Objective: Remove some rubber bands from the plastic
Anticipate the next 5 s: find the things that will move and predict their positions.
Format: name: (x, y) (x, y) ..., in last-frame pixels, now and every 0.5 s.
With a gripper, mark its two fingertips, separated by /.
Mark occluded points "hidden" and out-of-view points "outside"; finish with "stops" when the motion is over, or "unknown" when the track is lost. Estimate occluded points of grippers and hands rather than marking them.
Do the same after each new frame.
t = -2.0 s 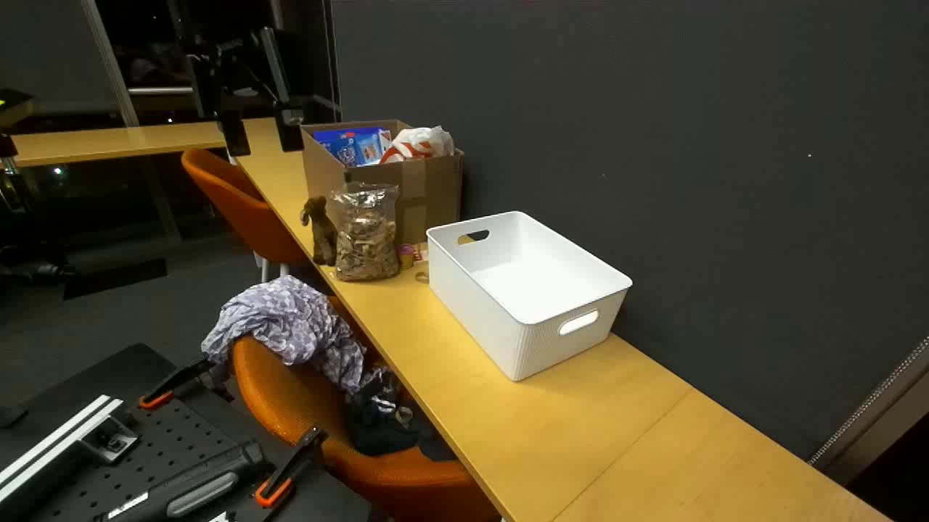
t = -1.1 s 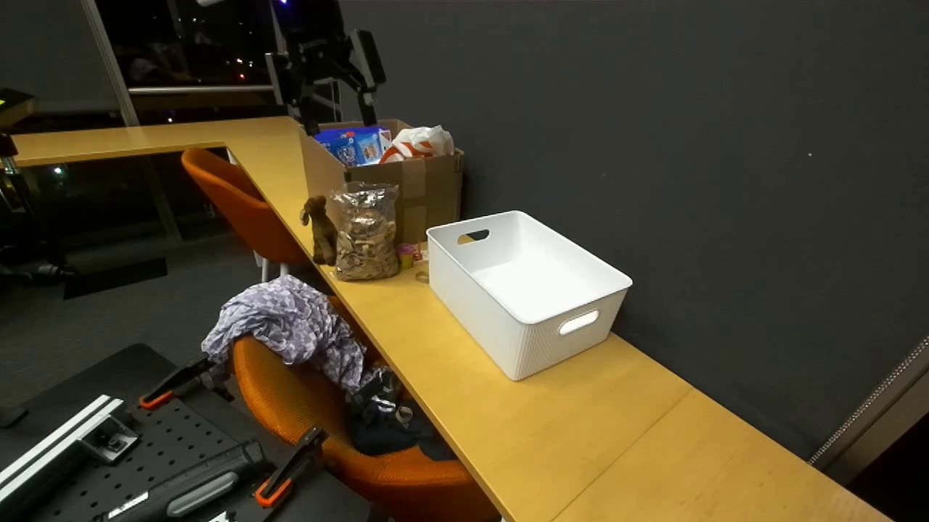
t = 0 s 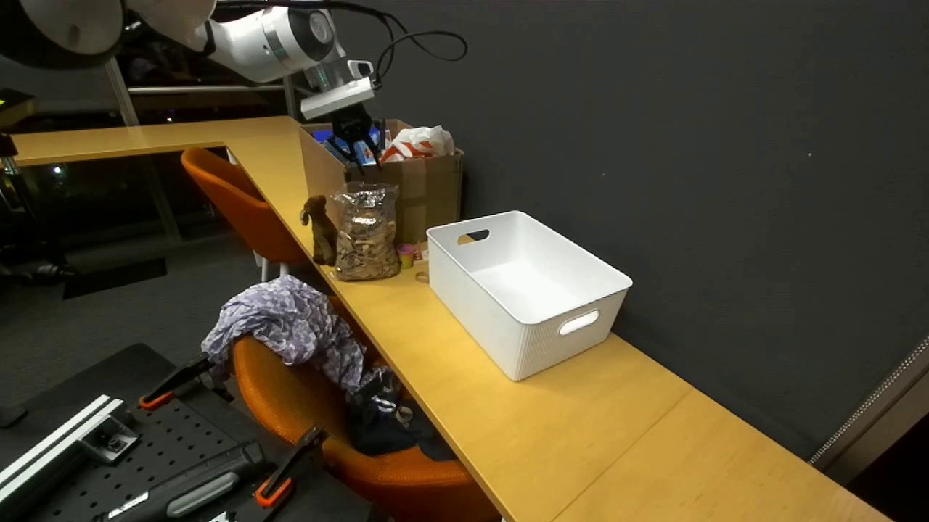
large bunch of tan rubber bands: (367, 238) (367, 238) (367, 238) (367, 238) (367, 238) (367, 238) (368, 241) (369, 243) (368, 234) (366, 199) (396, 199)
gripper: (381, 169)/(366, 174) (372, 178)/(372, 179) (370, 186)/(370, 186) (370, 187)/(370, 187) (368, 210)/(367, 210) (373, 219)/(353, 223) (381, 225)/(347, 230) (375, 234)/(359, 235) (370, 228)/(367, 228) (370, 184)/(367, 184) (382, 149)/(379, 149)

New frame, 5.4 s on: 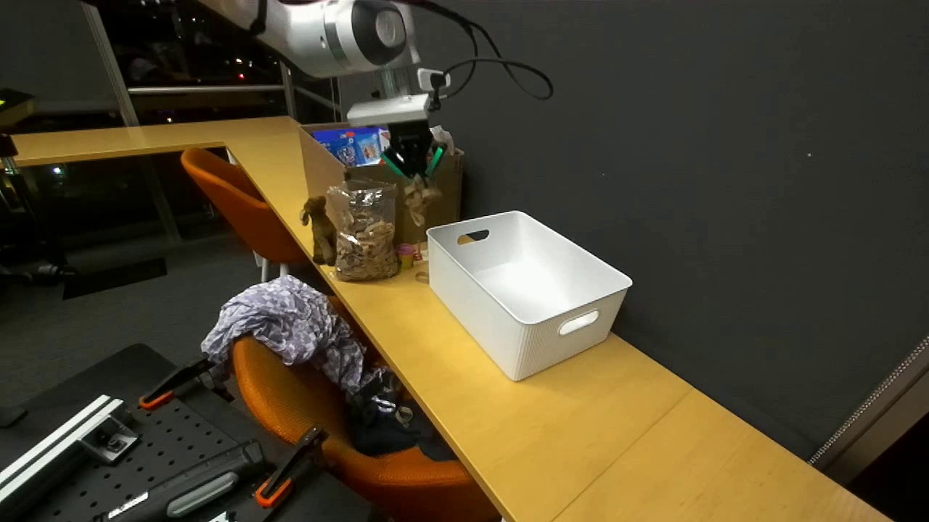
large bunch of tan rubber bands: (420, 199) (411, 248) (402, 298) (403, 310) stops
gripper: (425, 196)/(422, 196) (421, 279)/(418, 279) (408, 282)/(397, 283) (422, 267)/(391, 268) (416, 196)/(385, 199) (385, 149)/(376, 151) (366, 170)/(366, 170) (370, 196)/(370, 196) (361, 219)/(360, 219) (373, 228)/(354, 232) (387, 237)/(353, 242)

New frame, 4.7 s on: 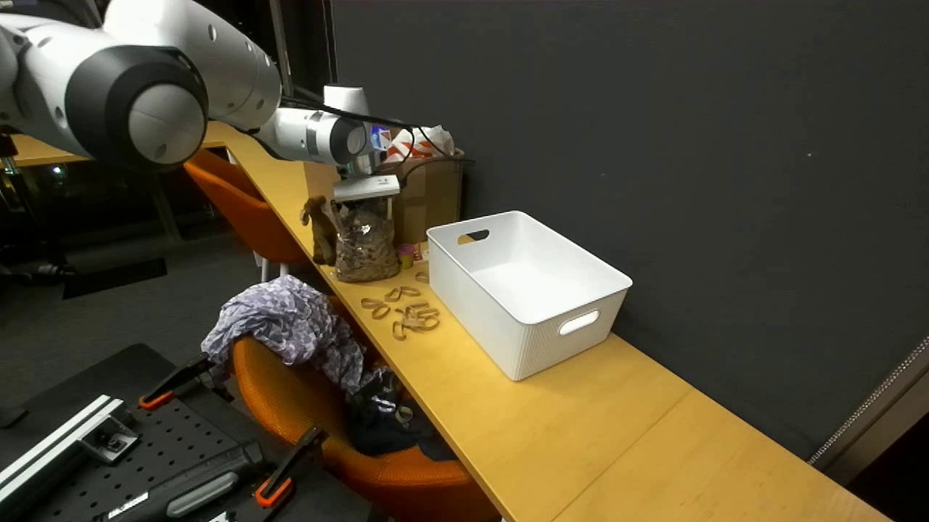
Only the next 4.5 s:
clear plastic bag of rubber bands: (366, 238) (367, 241) (367, 241) (369, 237) (374, 232) (386, 232) stops
small bunch of tan rubber bands: (370, 248) (370, 252) (370, 252) (374, 242) (377, 224) (379, 203) (382, 187) (385, 172) (393, 225) (399, 293)
gripper: (379, 233)/(354, 237) (386, 239)/(356, 243) (379, 242)/(367, 243) (380, 232)/(378, 233) (380, 213)/(378, 214) (383, 197)/(380, 197) (386, 182)/(384, 182) (392, 171)/(389, 171) (398, 224)/(395, 224) (405, 291)/(402, 291)

